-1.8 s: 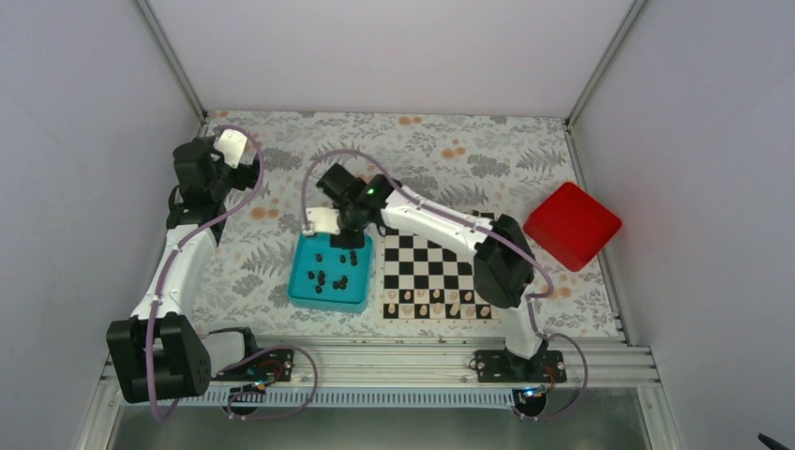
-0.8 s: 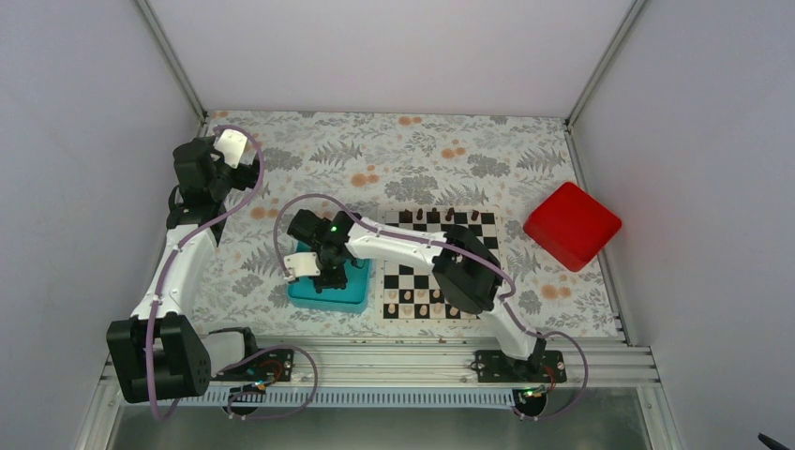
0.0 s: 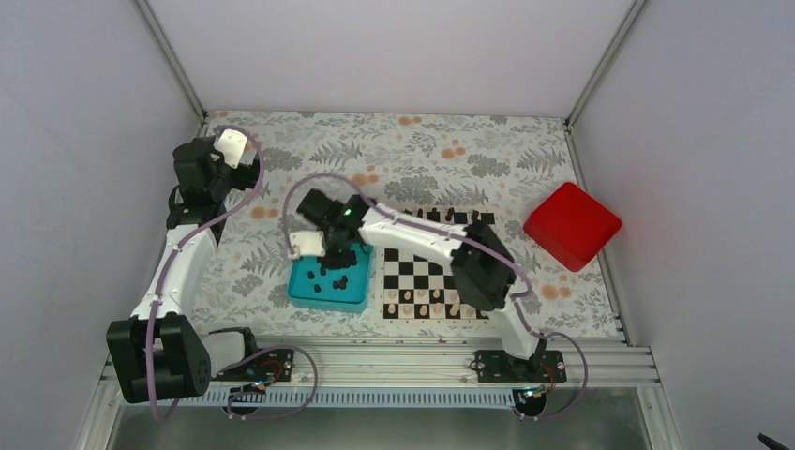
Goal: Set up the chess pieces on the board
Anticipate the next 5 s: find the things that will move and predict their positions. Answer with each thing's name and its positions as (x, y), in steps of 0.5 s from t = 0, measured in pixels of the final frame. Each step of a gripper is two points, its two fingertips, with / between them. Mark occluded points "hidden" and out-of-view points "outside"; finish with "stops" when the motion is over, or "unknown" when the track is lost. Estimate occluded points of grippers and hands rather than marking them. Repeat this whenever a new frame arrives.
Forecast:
robot's right gripper: (325, 258)/(325, 255) (422, 153)/(423, 150) (470, 191)/(471, 189) (463, 207)/(464, 205) (462, 213)/(463, 211) (461, 216)/(463, 214) (460, 212)/(467, 202) (390, 201)/(395, 184) (347, 268)/(346, 252) (344, 291)/(342, 276) (344, 292)/(342, 279)

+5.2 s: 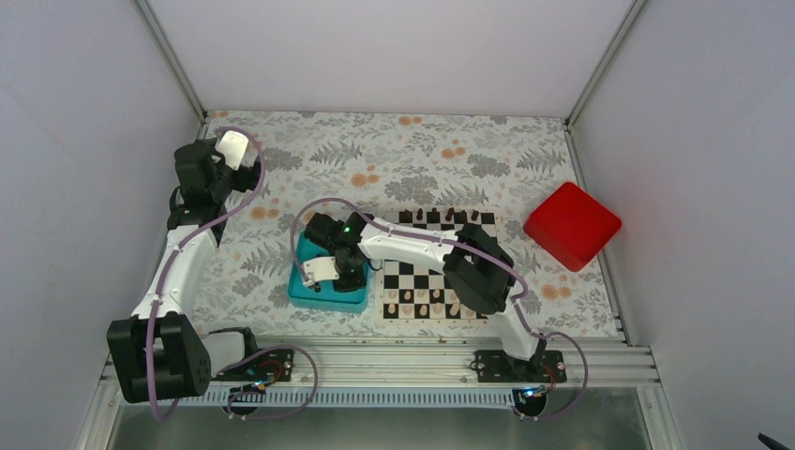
robot's right gripper: (343, 290)/(341, 280) (342, 285)/(341, 281) (340, 258)/(340, 254) (431, 164)/(432, 161) (499, 193)/(502, 190) (490, 207)/(492, 205) (492, 212)/(494, 210) (491, 215)/(493, 212) (482, 201)/(492, 189) (363, 218)/(365, 201) (351, 255)/(351, 245)

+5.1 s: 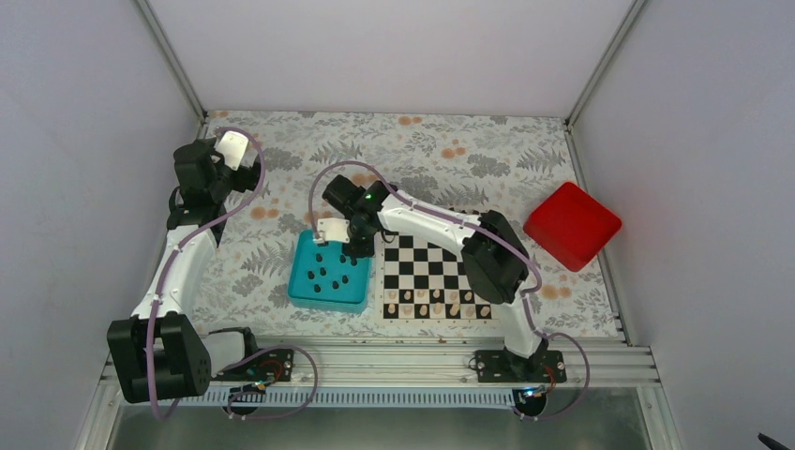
robot's right gripper: (351, 254)/(351, 244) (350, 254)/(351, 245) (351, 255)/(352, 246) (352, 256)/(352, 249) (348, 249)/(348, 246) (367, 196)/(368, 193) (389, 203)/(390, 200) (391, 216)/(392, 213) (391, 216)/(392, 213) (392, 214)/(393, 211) (384, 211)/(388, 199)

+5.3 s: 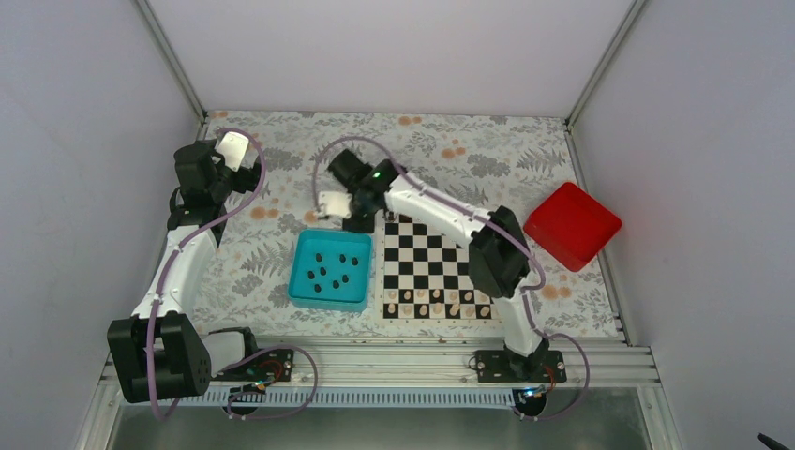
robot's right gripper: (351, 230)/(352, 215) (327, 256)/(326, 243) (320, 255)/(320, 243) (318, 263)/(318, 250) (317, 259)/(317, 256) (325, 223)/(325, 220) (393, 214)/(394, 211) (389, 229)/(390, 227) (390, 230)/(391, 228) (391, 226)/(391, 224) (389, 230)/(392, 221)

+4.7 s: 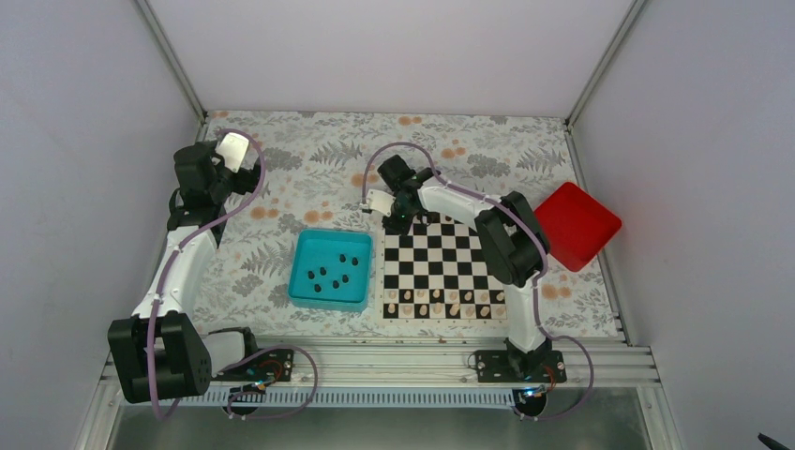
dark chess pawn: (343, 259) (343, 259) (343, 259) hidden hidden hidden hidden hidden hidden hidden (405, 229)
robot's right gripper: (390, 228)/(391, 224) (383, 218)/(387, 207) (334, 245)/(335, 230) (338, 262)/(339, 248) (342, 264)/(342, 252) (342, 262)/(342, 258) (347, 232)/(347, 229) (414, 204)/(416, 201) (409, 221)/(410, 219) (406, 227)/(408, 224) (404, 229)/(406, 227)

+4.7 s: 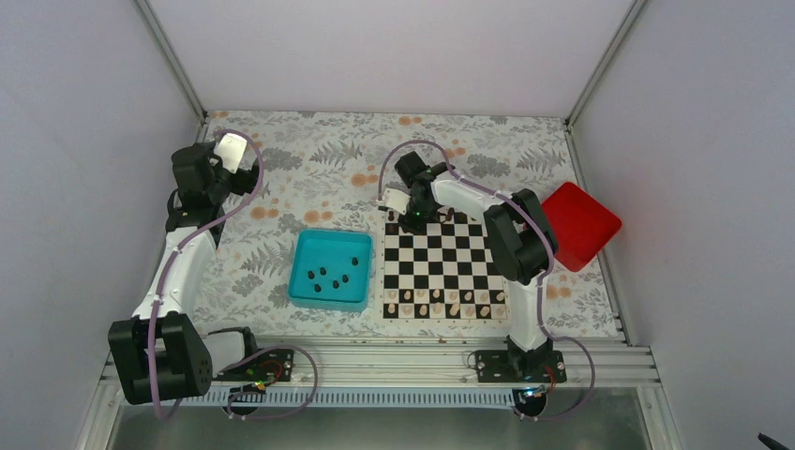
robot's right gripper: (405, 229)/(406, 227) (404, 230)/(406, 225) (391, 226)/(395, 215) (347, 259)/(347, 244) (351, 265)/(352, 250) (355, 265)/(355, 258) (358, 244)/(358, 242) (429, 200)/(431, 198) (425, 228)/(426, 226) stops

